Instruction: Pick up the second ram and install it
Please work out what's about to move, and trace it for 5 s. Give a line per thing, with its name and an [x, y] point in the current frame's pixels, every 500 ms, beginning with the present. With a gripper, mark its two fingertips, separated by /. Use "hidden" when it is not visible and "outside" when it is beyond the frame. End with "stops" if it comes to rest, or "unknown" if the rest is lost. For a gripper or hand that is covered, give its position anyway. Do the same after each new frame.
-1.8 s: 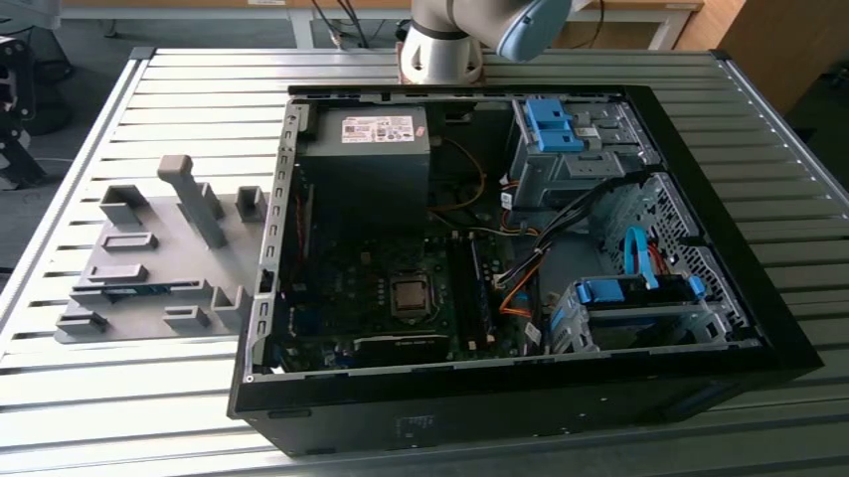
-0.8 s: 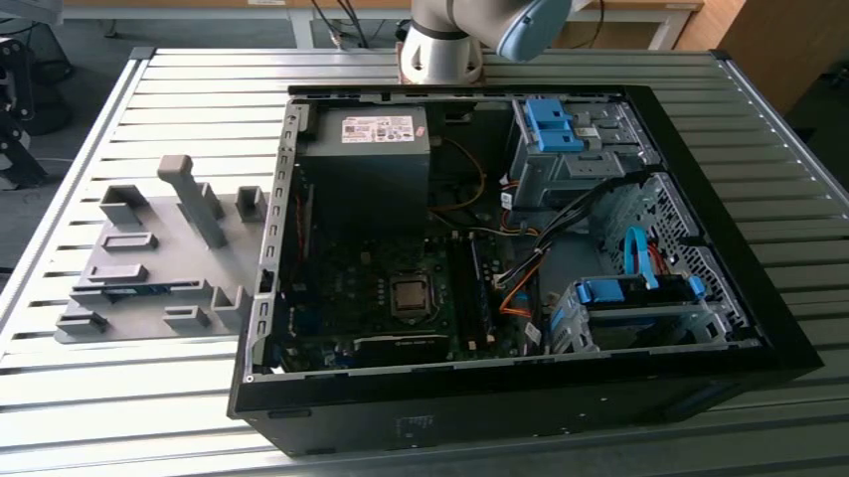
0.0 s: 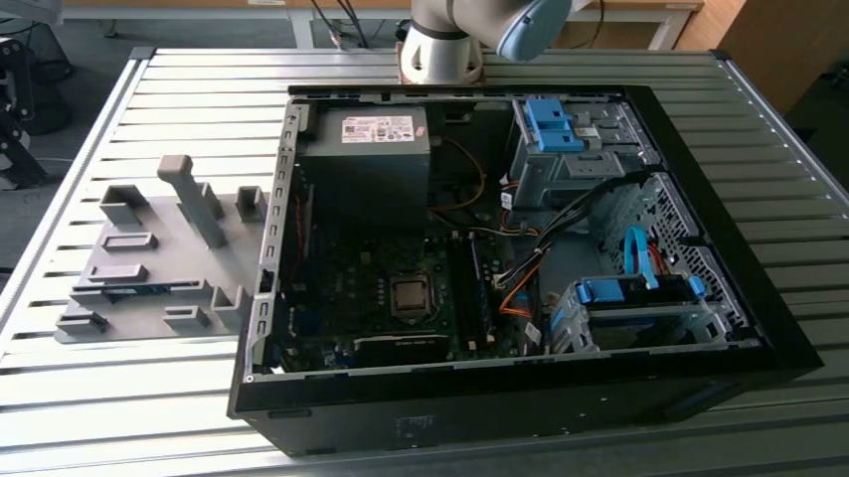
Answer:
gripper: [37, 189]/[37, 190] [37, 190]/[37, 190] [38, 191]/[38, 191] [42, 195]/[42, 196] [45, 197]/[44, 199] [60, 160]/[13, 226] [60, 160]/[13, 227] [60, 160]/[13, 227] [61, 161]/[14, 228] [65, 166]/[19, 233] [67, 169]/[22, 235]

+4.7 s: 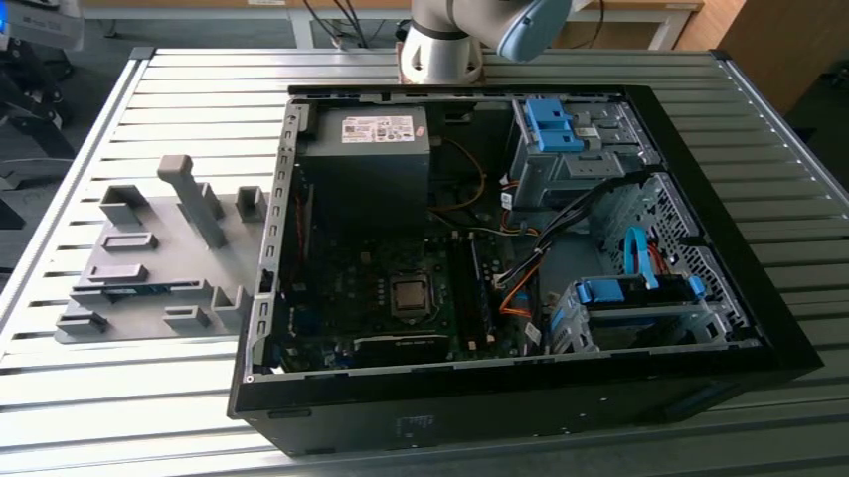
gripper: [67, 168]/[21, 234] [67, 169]/[22, 235] [67, 167]/[20, 236] [68, 166]/[19, 237] [70, 179]/[32, 235] [74, 191]/[44, 237] [80, 197]/[51, 243] [84, 202]/[56, 247] stops

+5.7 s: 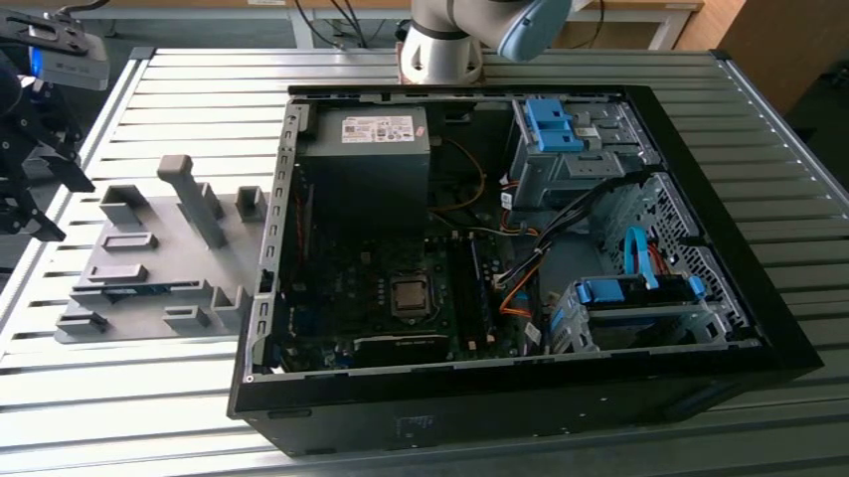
gripper: [87, 200]/[60, 246] [88, 201]/[62, 247] [91, 209]/[66, 255] [94, 222]/[68, 269] [95, 227]/[72, 270] [99, 233]/[78, 271] [103, 241]/[87, 273] [107, 246]/[92, 278] [112, 251]/[97, 282] [113, 252]/[99, 282] [114, 258]/[103, 281]

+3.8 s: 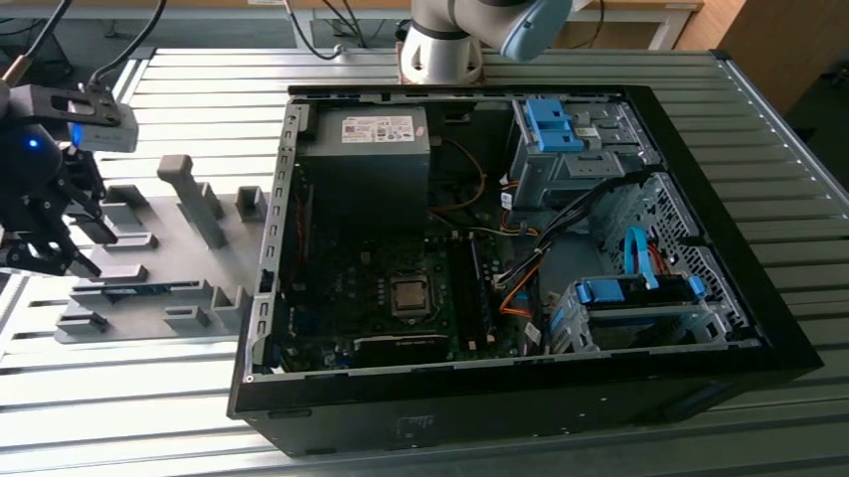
gripper: [110, 249]/[95, 280] [113, 252]/[98, 283] [113, 256]/[101, 280] [116, 260]/[105, 284] [120, 263]/[110, 286] [124, 267]/[114, 291] [125, 268]/[115, 292] [125, 268]/[115, 292] [125, 269]/[115, 292] [126, 272]/[116, 295] [129, 275]/[119, 298]

